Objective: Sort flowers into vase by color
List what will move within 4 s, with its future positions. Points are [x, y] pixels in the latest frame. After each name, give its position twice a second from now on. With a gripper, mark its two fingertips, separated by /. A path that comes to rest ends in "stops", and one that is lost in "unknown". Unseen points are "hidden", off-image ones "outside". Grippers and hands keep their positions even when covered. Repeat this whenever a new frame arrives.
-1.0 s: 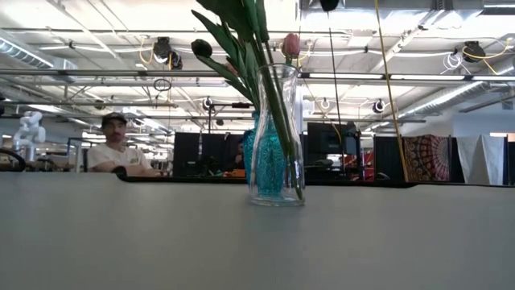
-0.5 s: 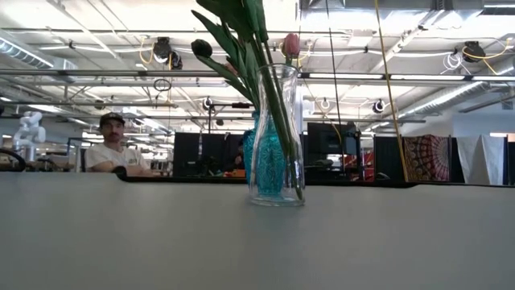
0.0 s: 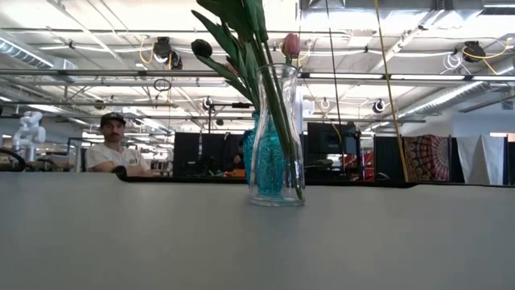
robot's left gripper: outside [100, 23]/[102, 21] [94, 62]/[97, 61] [95, 83]/[99, 82] stops
robot's right gripper: outside outside [402, 25]/[405, 46] [398, 50]/[402, 67] stops

